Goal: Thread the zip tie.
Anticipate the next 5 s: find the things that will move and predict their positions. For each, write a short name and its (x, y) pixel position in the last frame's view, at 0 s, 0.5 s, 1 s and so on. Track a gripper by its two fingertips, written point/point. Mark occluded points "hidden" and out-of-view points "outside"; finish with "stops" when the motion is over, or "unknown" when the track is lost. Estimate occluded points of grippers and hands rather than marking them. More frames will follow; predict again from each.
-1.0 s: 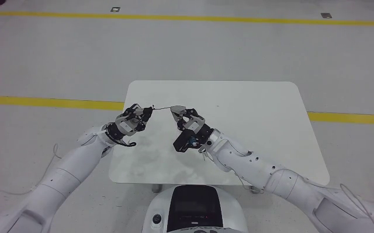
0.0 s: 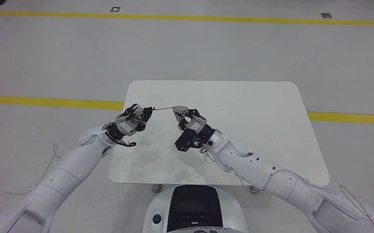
black zip tie: (157, 109) (158, 109) (158, 109) (158, 109) (158, 109) (158, 108) (157, 108) (153, 106) (147, 104) (145, 105) (141, 107)
robot's left gripper: (152, 110)/(152, 110) (152, 110)/(152, 110) (152, 110)/(152, 110) (152, 110)/(152, 110) (152, 110)/(152, 110) (152, 109)/(152, 109) (150, 108)/(150, 108) (148, 108)/(148, 107) (141, 105)/(141, 105) (133, 109)/(133, 109) (130, 107)/(129, 106)
robot's right gripper: (173, 107)/(173, 106) (174, 107)/(174, 107) (175, 107)/(175, 106) (175, 107)/(175, 106) (174, 107)/(174, 107) (173, 107)/(174, 107) (175, 106)/(175, 106) (173, 111)/(176, 106) (172, 126)/(193, 96) (180, 121)/(206, 92) (188, 118)/(214, 90)

